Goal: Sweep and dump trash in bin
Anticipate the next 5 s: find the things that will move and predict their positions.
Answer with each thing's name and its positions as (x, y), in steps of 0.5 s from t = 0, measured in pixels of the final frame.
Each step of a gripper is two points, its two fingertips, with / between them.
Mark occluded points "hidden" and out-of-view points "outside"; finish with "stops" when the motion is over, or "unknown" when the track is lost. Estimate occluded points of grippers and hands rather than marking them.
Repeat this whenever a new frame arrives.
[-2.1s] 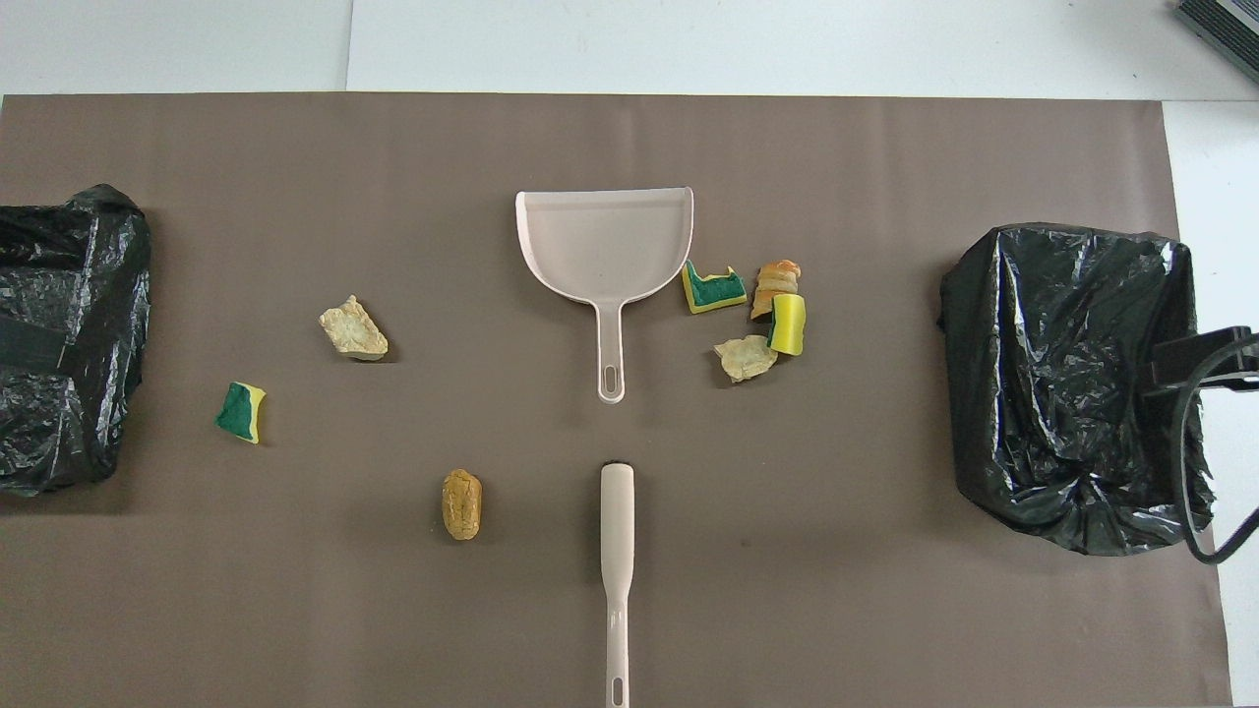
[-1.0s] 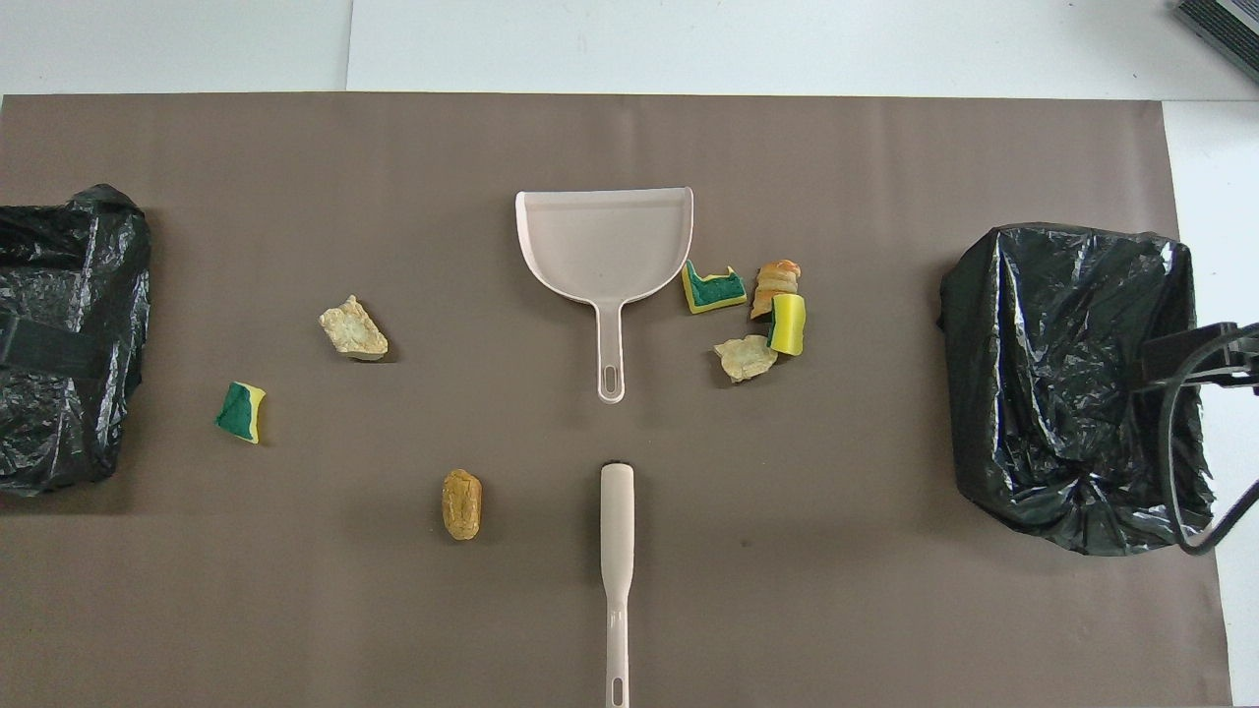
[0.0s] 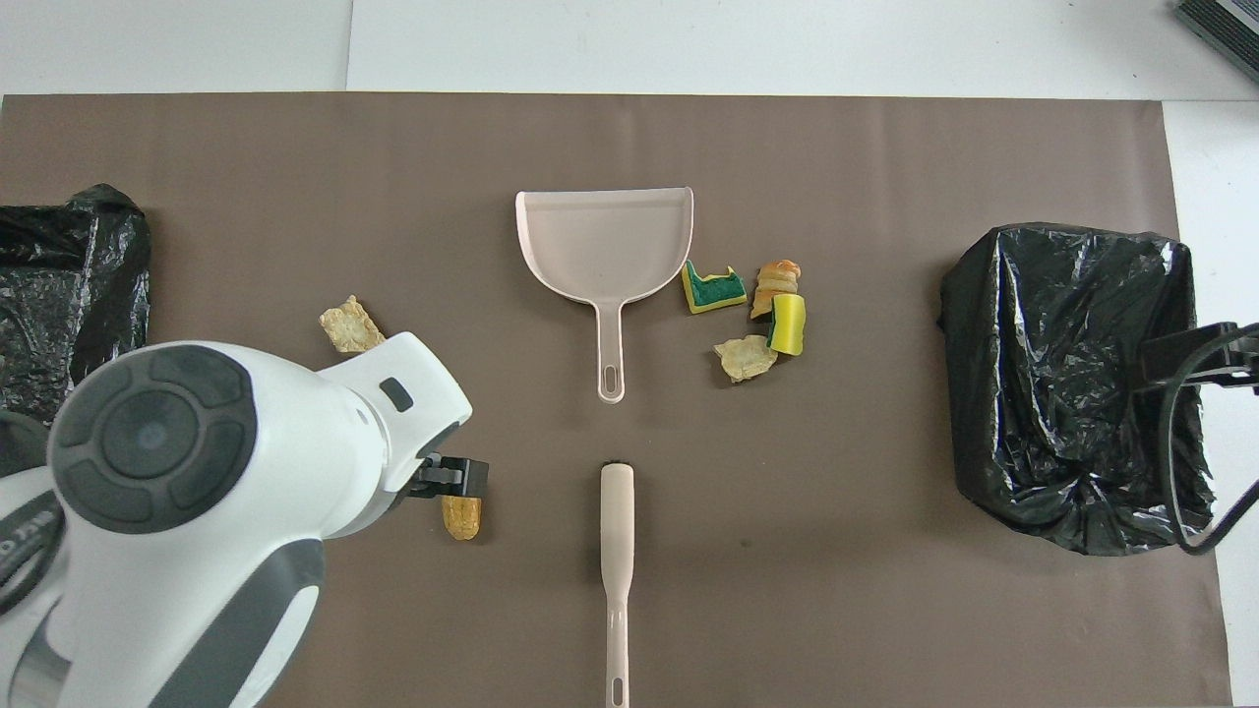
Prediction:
beige hand brush: (618, 584) (618, 584) (618, 584) (618, 584) (617, 584) (607, 581) (552, 556) (459, 491) (357, 387) (314, 329) (272, 278)
pale bread chunk with striped crust: (354, 330) (354, 330) (354, 330) (354, 330) (354, 330) (354, 330) (354, 330) (352, 329) (340, 320) (327, 308) (317, 302)
robot's left gripper: (456, 476)/(356, 466) (574, 562)/(484, 554) (638, 652)/(558, 641) (654, 653)/(577, 643) (652, 656)/(581, 645) (622, 647)/(601, 644) (551, 620)/(529, 619) (462, 544)/(440, 542) (345, 440)/(325, 436) (308, 392)/(286, 387) (216, 301)/(196, 291)
robot's right gripper: (1253, 380)/(1138, 376) (1253, 380)/(1138, 376) (1253, 380)/(1138, 376) (1252, 380)/(1138, 377) outside/(1167, 362) (1242, 350)/(1125, 353) (1058, 290)/(953, 283) (809, 297)/(722, 288) (679, 340)/(598, 335) (649, 353)/(575, 351) (645, 363)/(590, 366)

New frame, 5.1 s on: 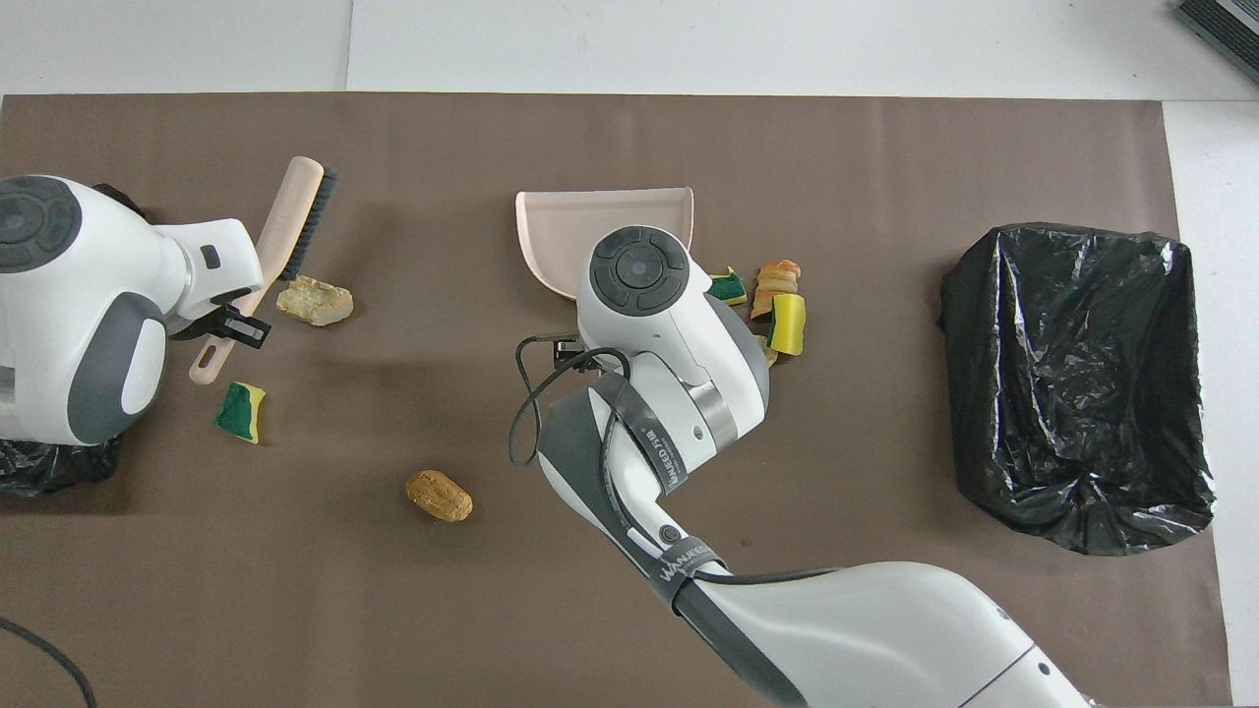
beige dustpan: (606, 264) (597, 262) (577, 278) (611, 414) (612, 490) (602, 493) (600, 488) (590, 480) stops
beige hand brush: (264, 267) (228, 250) (247, 341) (264, 444) (163, 427) (157, 437) (269, 452) (477, 517) (517, 566) (470, 600) (474, 592)
pale bread chunk with striped crust: (315, 301) (317, 305) (340, 341) (380, 407) (379, 405) (378, 403) (405, 402) (537, 416) (598, 446) stops
small green and yellow sponge wedge: (242, 411) (242, 411) (242, 411) (242, 411) (242, 411) (247, 409) (317, 415) (533, 482) (604, 509) stops
brown oval bread roll: (439, 496) (439, 496) (439, 496) (439, 496) (439, 496) (439, 496) (447, 502) (484, 531) hidden hidden (505, 525)
robot's left gripper: (197, 286)/(178, 274) (191, 332)/(177, 317) (229, 474)/(215, 459) (248, 507)/(226, 498) (149, 481)/(123, 486) (187, 494)/(163, 498) (348, 519)/(327, 518) (485, 581)/(464, 578) (525, 621)/(502, 622) (484, 661)/(462, 672) (514, 636)/(492, 644)
robot's right gripper: (640, 365)/(596, 367) (627, 361)/(603, 368) (675, 379)/(653, 396) (748, 470)/(738, 496) (746, 494)/(743, 521) (729, 488)/(728, 515) (714, 495)/(710, 521) stops

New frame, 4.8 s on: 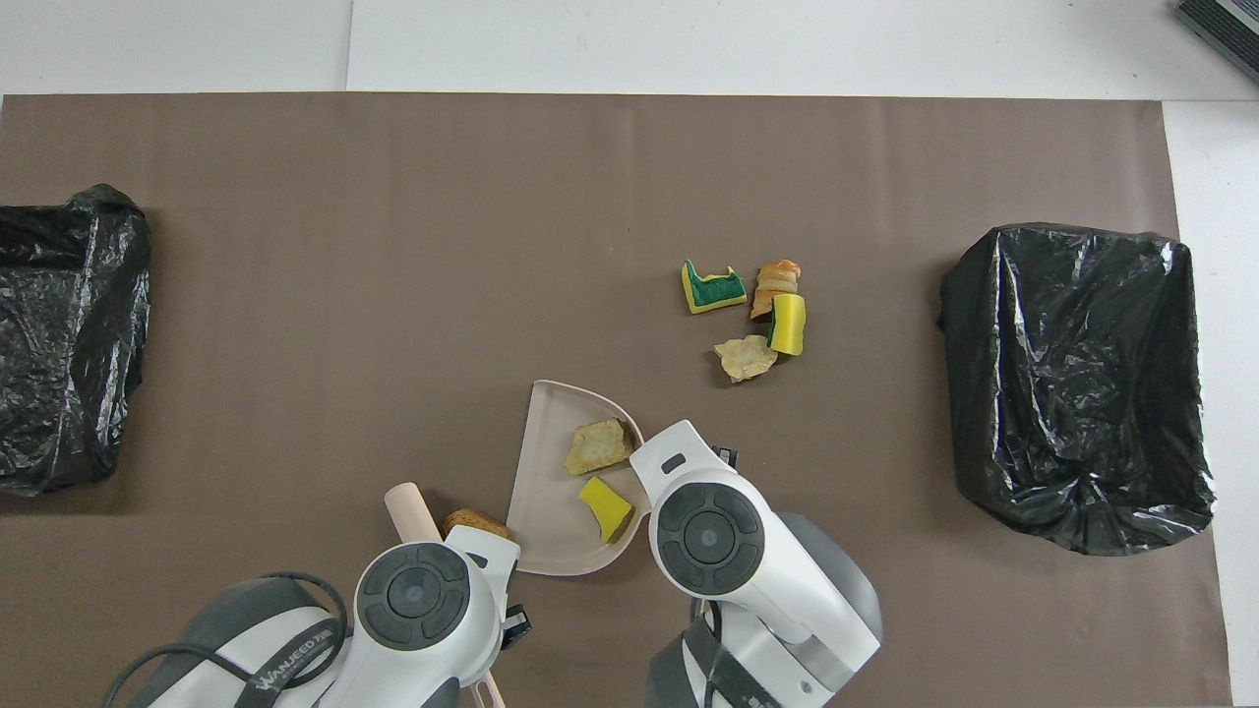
beige dustpan: (590, 480) (590, 480) (590, 480) (604, 454) (644, 412) (857, 391) (1090, 393) (1206, 385) (1233, 375) (1245, 386) (1247, 381)
beige hand brush: (452, 604) (511, 571) (516, 568) (458, 596) (480, 624) (512, 643) (529, 648) stops
pale bread chunk with striped crust: (598, 446) (598, 446) (598, 446) (615, 419) (657, 380) (859, 355) (1084, 353) (1195, 346) (1202, 339) (1158, 361) (1125, 364)
small green and yellow sponge wedge: (604, 509) (604, 509) (604, 509) (620, 482) (657, 444) (863, 429) (1094, 431) (1206, 420) stops
brown oval bread roll: (480, 529) (549, 519) (559, 517) (557, 491) (589, 448) (796, 431) (1027, 439) (1135, 438) (1158, 433) (1183, 445) (1158, 448)
robot's left gripper: (481, 650)/(460, 662) (536, 622)/(514, 625) (488, 621)/(464, 622) (456, 667)/(431, 667) outside outside outside (575, 604)/(494, 605) (493, 441)/(398, 426) (324, 388)/(209, 363) (251, 385)/(134, 362)
robot's right gripper: (716, 495)/(711, 521) (716, 495)/(711, 521) (716, 495)/(711, 521) (727, 480)/(721, 506) (790, 444)/(780, 471) (1024, 415)/(1016, 445) outside outside outside outside outside

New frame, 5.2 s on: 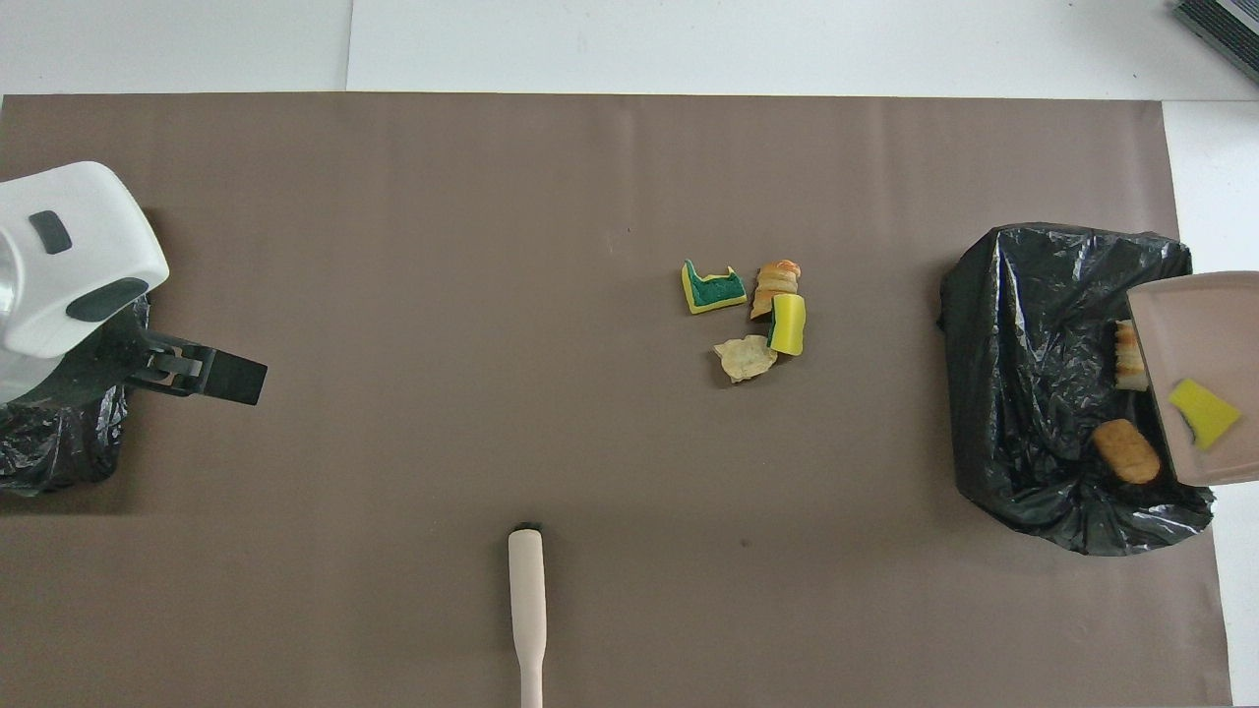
beige dustpan: (1247, 376) (1255, 369) (1189, 325) (1018, 267) (853, 268) (721, 276) (602, 278) (522, 290) (516, 299) (511, 307) (510, 309)
small green and yellow sponge wedge: (1204, 413) (1130, 413) (1135, 419) hidden hidden hidden (1135, 419) stops
robot's left gripper: (246, 381)/(127, 358) (246, 380)/(127, 357) (212, 371)/(95, 354) (189, 366)/(71, 354) (165, 353)/(48, 345) (165, 353)/(47, 344) (155, 351)/(36, 345) (140, 337)/(20, 333) (142, 331)/(23, 326) (291, 294)/(189, 275) (513, 330)/(431, 324)
robot's right gripper: outside outside outside (1223, 324)/(1203, 356) (955, 367)/(930, 389) (767, 397)/(740, 407) (613, 406)/(586, 408) (541, 413)/(515, 414) (544, 415)/(496, 418) (555, 465)/(475, 467) (545, 634)/(463, 649)

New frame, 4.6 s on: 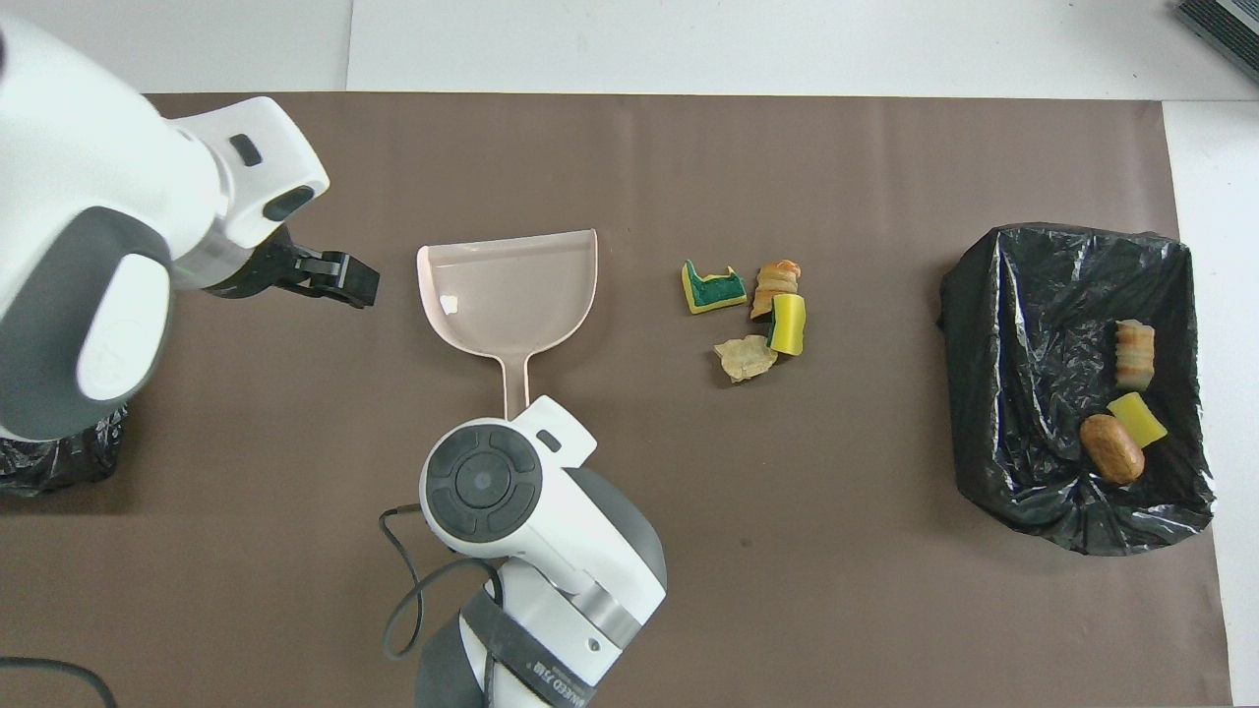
beige dustpan: (510, 309) (510, 309) (510, 309) (510, 309) (511, 309) (525, 306) (512, 291) (506, 279) (534, 301) (546, 329) (542, 338)
beige hand brush: (529, 645) (529, 645) (529, 645) (529, 645) (528, 645) (574, 622) (722, 504) (843, 389) (849, 346) (813, 372) (736, 410)
torn green sponge with yellow edge: (712, 289) (712, 289) (712, 289) (712, 289) (712, 289) (712, 289) (712, 289) (712, 289) (712, 289) (701, 287) (659, 286)
striped croissant piece: (775, 285) (775, 285) (775, 285) (775, 285) (775, 285) (775, 285) (775, 285) (775, 285) (775, 285) (755, 294) (686, 322)
yellow sponge piece: (787, 324) (787, 324) (787, 324) (787, 324) (787, 324) (787, 324) (787, 324) (787, 324) (787, 324) (765, 333) (697, 363)
flat pale bread scrap: (746, 358) (746, 358) (746, 358) (746, 358) (746, 358) (746, 358) (746, 358) (746, 358) (746, 358) (730, 364) (668, 386)
robot's left gripper: (351, 293)/(253, 275) (528, 344)/(450, 338) (533, 366)/(460, 362) (540, 377)/(476, 370) (536, 386)/(485, 379) (514, 384)/(490, 378) (420, 350)/(402, 330) (417, 317)/(408, 293) (451, 326)/(445, 302) (457, 357)/(453, 332) (448, 364)/(444, 339)
robot's right gripper: (550, 496)/(469, 501) (553, 659)/(471, 676) outside outside outside outside (748, 639)/(723, 642) (881, 448)/(858, 453) (875, 391)/(853, 396) (843, 429)/(823, 432) (749, 475)/(728, 477)

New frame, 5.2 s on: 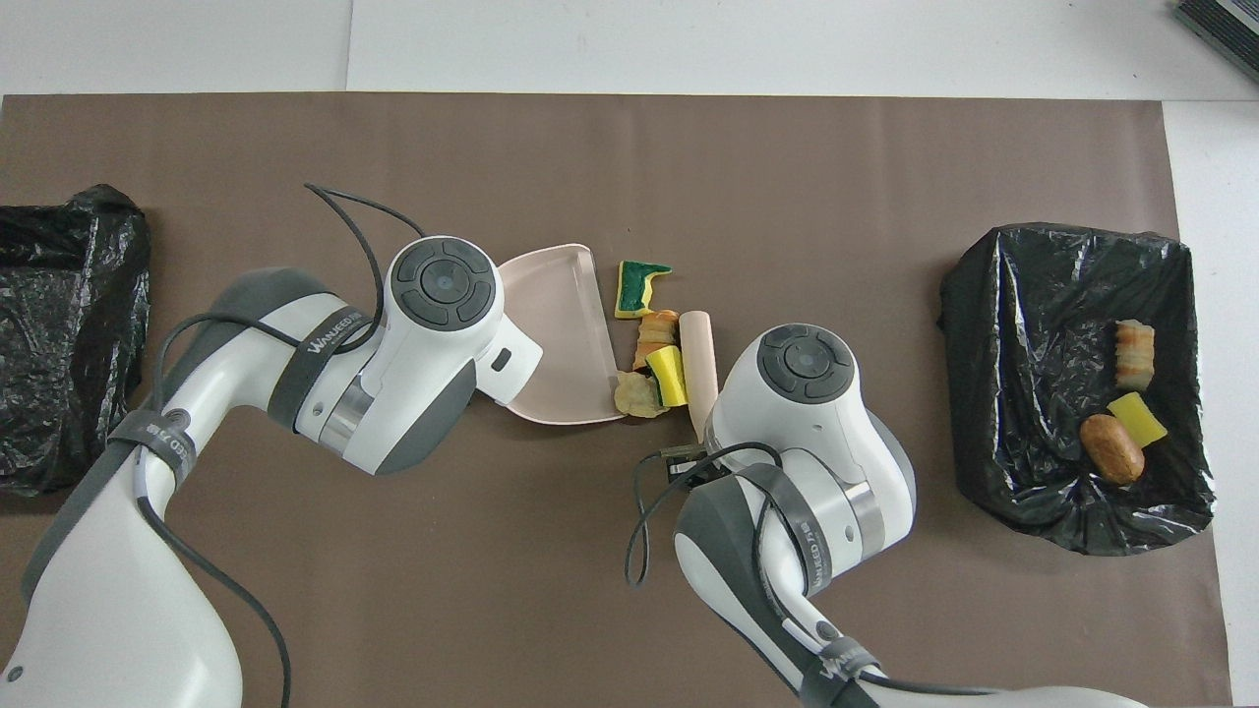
beige dustpan: (539, 338) (537, 338) (531, 336) (525, 334) (515, 330) (506, 327) (486, 320) (331, 301) (95, 298) (0, 308) hidden
beige hand brush: (706, 423) (639, 446) (641, 430) (748, 370) (686, 365) (618, 400) (626, 454) (606, 555) (591, 608) (589, 609) (593, 600)
torn green sponge with yellow edge: (639, 287) (624, 287) (624, 285) (623, 287) (598, 293) (544, 299) (512, 301) (365, 284) (128, 280) hidden (4, 334)
striped croissant piece: (655, 334) (598, 348) (572, 342) (562, 338) (551, 334) (503, 317) (472, 307) (326, 286) hidden hidden hidden
yellow sponge piece: (667, 376) (600, 387) (574, 374) (568, 372) (558, 365) (525, 348) (496, 340) (333, 322) (97, 325) hidden hidden
flat pale bread scrap: (639, 395) (560, 397) (541, 391) (533, 387) (525, 383) (513, 380) (487, 372) (330, 358) (98, 358) hidden hidden
robot's left gripper: (448, 366)/(443, 341) (447, 372)/(442, 347) (438, 369)/(432, 344) (428, 367)/(421, 343) (426, 367)/(418, 343) (418, 365)/(411, 341) (397, 358)/(390, 334) (277, 327)/(272, 301) outside outside outside
robot's right gripper: (716, 488)/(696, 490) (628, 517)/(607, 518) (714, 484)/(692, 488) (817, 389)/(797, 400) (726, 414)/(709, 425) (651, 475)/(633, 485) (668, 517)/(646, 525) (628, 638)/(603, 639) (596, 696)/(573, 697) (603, 683)/(580, 684) (603, 672)/(581, 674)

